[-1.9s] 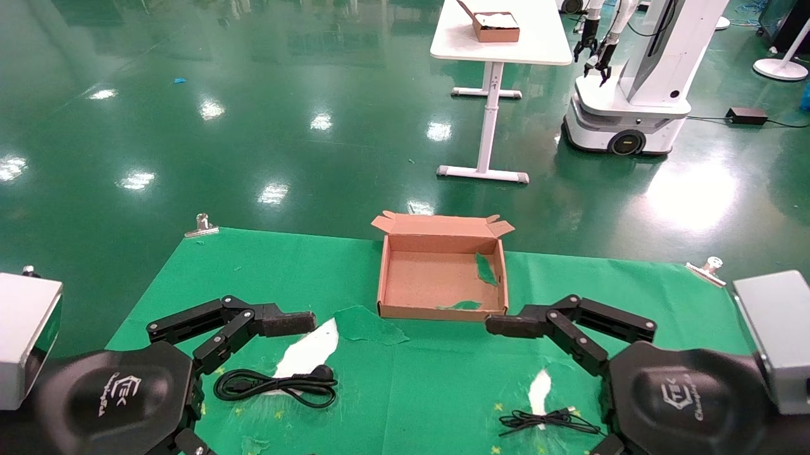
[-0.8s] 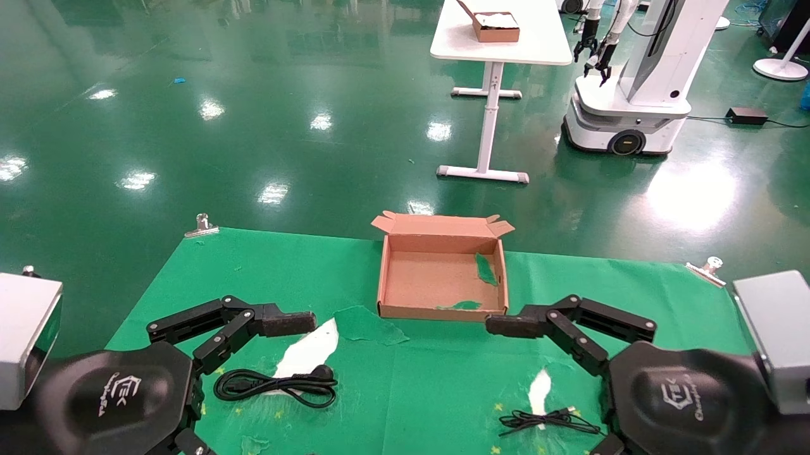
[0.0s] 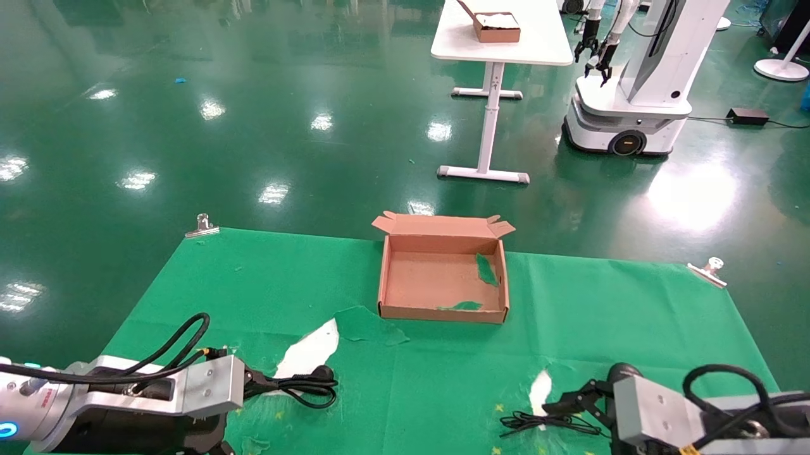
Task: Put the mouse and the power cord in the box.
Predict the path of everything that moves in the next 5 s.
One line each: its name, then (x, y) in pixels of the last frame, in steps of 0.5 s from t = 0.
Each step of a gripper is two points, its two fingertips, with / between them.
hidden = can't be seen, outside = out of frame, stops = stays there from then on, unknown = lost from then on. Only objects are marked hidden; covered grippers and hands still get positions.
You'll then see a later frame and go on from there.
black coiled power cord: (276, 385) (276, 385) (276, 385) (276, 384) (278, 383) (278, 382) (278, 378) (276, 371) (271, 364) (328, 325) (426, 265)
black wired mouse: (623, 392) (623, 392) (623, 392) (623, 392) (623, 392) (623, 392) (623, 392) (623, 392) (623, 392) (631, 377) (644, 351)
robot's left gripper: outside/(277, 402) (278, 445)/(279, 387) (281, 403)/(279, 355) (281, 391)/(278, 345) (281, 390)/(279, 344) (281, 390)/(279, 344) (282, 388)/(280, 345) (284, 380)/(283, 352) (285, 368)/(284, 357) (336, 300)/(335, 293) (432, 256)/(433, 249)
robot's right gripper: outside/(549, 414) outside/(549, 406) outside/(558, 408) outside/(576, 436) (564, 449)/(563, 394) (546, 425)/(546, 375) (545, 423)/(545, 377) (543, 416)/(543, 386) (542, 403)/(542, 392) (560, 339)/(560, 335) (615, 283)/(616, 279)

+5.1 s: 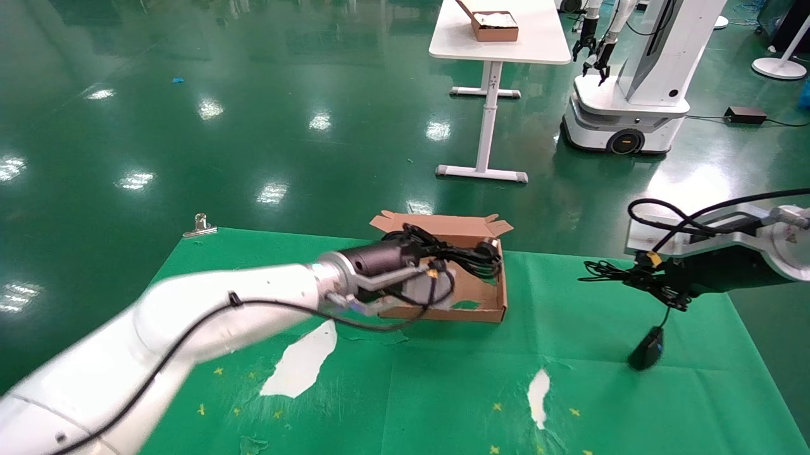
black coiled power cord: (445, 253) (453, 257) (449, 269) (443, 283) stops
black wired mouse: (647, 346) (645, 347) (587, 317) (515, 278) (475, 272) (456, 288) (447, 294) stops
robot's left gripper: (440, 257)/(441, 250) (449, 257)/(451, 249) (381, 220)/(381, 201) (273, 210)/(264, 176) (264, 216)/(252, 174) (263, 216)/(250, 173) (263, 216)/(251, 173) (263, 216)/(251, 173) (270, 220)/(256, 177) (312, 234)/(289, 192) (337, 244)/(307, 200)
robot's right gripper: (623, 279)/(624, 275) (623, 267)/(624, 263) (587, 238)/(588, 234) (509, 214)/(510, 210) (432, 233)/(432, 229) (453, 262)/(453, 258) (451, 266)/(453, 255) (435, 297)/(444, 268) (426, 319)/(445, 276) (438, 335)/(460, 280) (473, 391)/(487, 305)

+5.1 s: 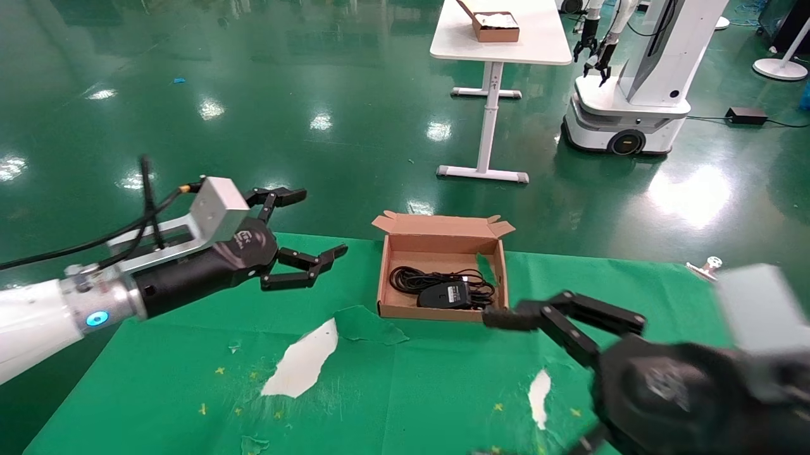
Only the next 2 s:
robot's left gripper: (339, 247)/(309, 202) (336, 299)/(312, 235) (306, 450)/(305, 338) outside/(303, 351) outside/(304, 341)
robot's right gripper: (481, 407)/(492, 312) (494, 435)/(500, 326) stops

